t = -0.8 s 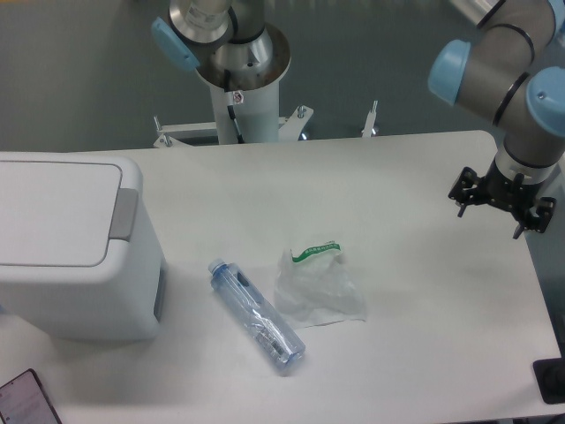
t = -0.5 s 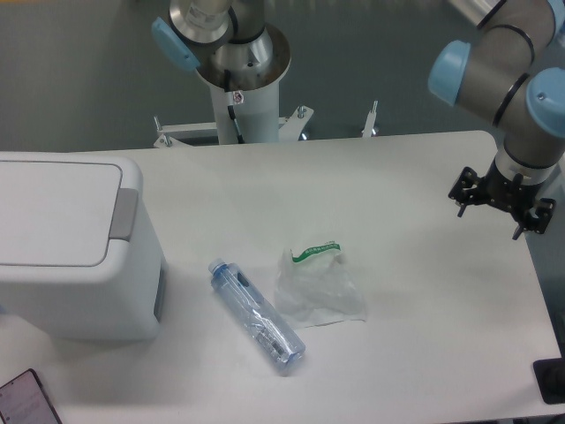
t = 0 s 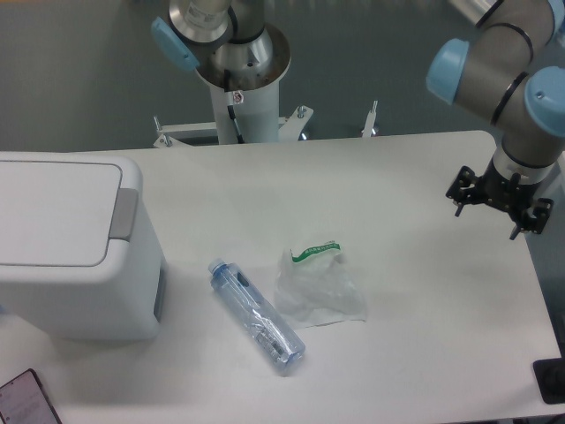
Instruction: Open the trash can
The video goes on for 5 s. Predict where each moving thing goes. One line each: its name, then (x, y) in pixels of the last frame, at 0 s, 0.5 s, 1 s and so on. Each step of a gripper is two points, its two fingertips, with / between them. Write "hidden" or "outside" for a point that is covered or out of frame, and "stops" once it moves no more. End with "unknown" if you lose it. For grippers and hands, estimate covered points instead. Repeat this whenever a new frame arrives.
gripper: (515, 235)/(463, 214) (469, 229)/(419, 205) (404, 249)/(353, 223) (324, 252)/(268, 223) (287, 247)/(226, 223) (229, 233)/(167, 205) (203, 252)/(141, 224) (196, 245)/(136, 218) (194, 246)/(134, 219) (195, 249)/(134, 222) (194, 249)/(134, 223)

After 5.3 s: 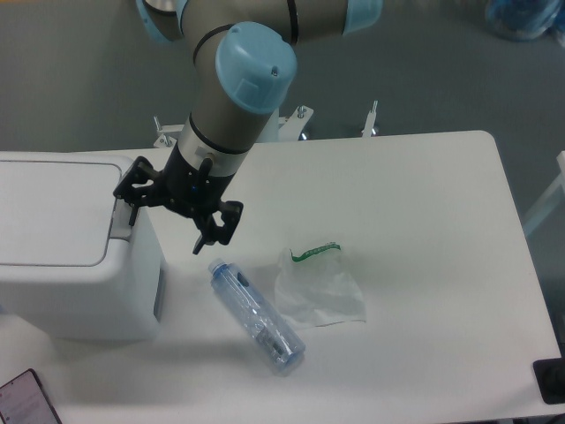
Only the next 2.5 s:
gripper: (193, 249)/(133, 223) (193, 250)/(133, 224) (193, 251)/(133, 225) (207, 260)/(144, 233) (331, 285)/(267, 269) (429, 285)/(368, 275)

